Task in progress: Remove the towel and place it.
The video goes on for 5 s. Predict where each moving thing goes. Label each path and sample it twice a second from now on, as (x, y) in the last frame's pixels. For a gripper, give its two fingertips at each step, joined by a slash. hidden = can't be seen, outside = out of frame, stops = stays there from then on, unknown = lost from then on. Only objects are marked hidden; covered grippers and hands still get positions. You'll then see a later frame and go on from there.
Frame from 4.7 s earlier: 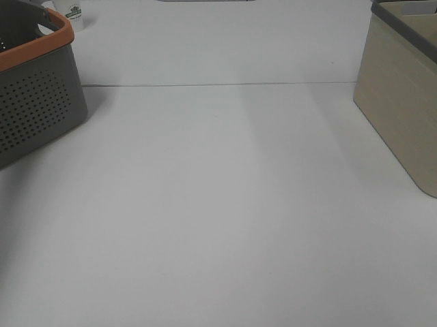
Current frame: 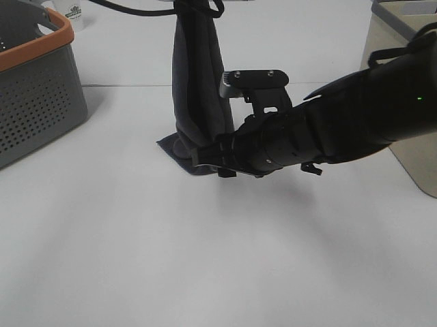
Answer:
dark grey towel: (199, 92) (197, 91) (194, 90) (192, 88) (189, 87) (187, 86) (184, 85) (181, 83) (179, 82) (176, 81) (174, 80)
right gripper: (193, 159)/(199, 142) (191, 158)/(197, 141) (189, 157)/(195, 141) (187, 156)/(193, 141) (185, 155)/(191, 141) (182, 154)/(188, 141) (180, 153)/(186, 141) (178, 152)/(184, 140) (176, 152)/(182, 140) (174, 151)/(180, 140) (171, 150)/(178, 140)

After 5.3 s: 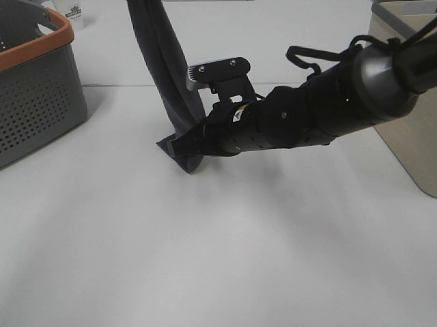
dark grey towel: (172, 79) (184, 86) (201, 83) (209, 71) (205, 68) (122, 53) (115, 51) (131, 53) (149, 60) (167, 64) (162, 66)
right gripper: (170, 149)/(176, 140) (204, 140)/(205, 134) (241, 93)/(239, 88) (263, 47)/(260, 43) (257, 43)/(255, 38) (252, 38)/(282, 36) (207, 67)/(236, 60) (152, 104)/(170, 89) (93, 88)/(119, 62) (107, 104)/(131, 79) (105, 107)/(125, 83)

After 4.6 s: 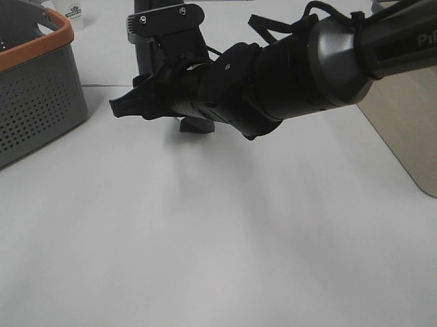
dark grey towel: (171, 65) (161, 67) (171, 72) (172, 72) (172, 73) (169, 73) (154, 71) (161, 67) (203, 62) (230, 56) (226, 51)
right gripper: (112, 108)/(135, 84) (104, 107)/(123, 84) (105, 119)/(123, 95) (102, 115)/(123, 93) (99, 111)/(123, 91) (95, 112)/(119, 98) (92, 123)/(114, 109) (92, 129)/(113, 112) outside outside outside

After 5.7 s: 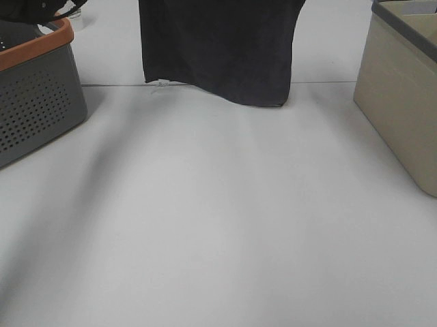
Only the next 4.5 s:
dark grey towel: (221, 45) (230, 66) (227, 108) (223, 127) (222, 139) (222, 150) stops
left gripper: outside (152, 27)/(152, 23) (145, 91)/(145, 86) (145, 131)/(145, 125) (147, 138)/(146, 131) (148, 137)/(146, 128) outside outside outside outside
right gripper: outside (297, 58)/(296, 52) (308, 145)/(307, 140) (310, 199)/(316, 198) (314, 208)/(312, 199) (317, 207)/(304, 185) (302, 126)/(305, 115) (283, 25)/(308, 29) outside outside

